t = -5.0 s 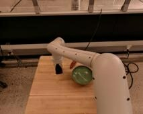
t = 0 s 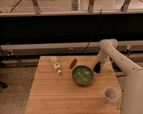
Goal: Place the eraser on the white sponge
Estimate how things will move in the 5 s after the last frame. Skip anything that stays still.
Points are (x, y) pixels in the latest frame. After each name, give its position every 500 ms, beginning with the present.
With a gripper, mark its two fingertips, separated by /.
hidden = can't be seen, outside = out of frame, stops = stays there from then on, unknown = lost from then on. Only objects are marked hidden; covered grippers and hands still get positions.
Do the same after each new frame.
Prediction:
robot's right gripper: (98, 66)/(97, 66) (98, 66)/(97, 65) (99, 66)/(98, 65) (100, 66)/(99, 65) (99, 65)/(98, 64) (100, 65)/(99, 65) stops

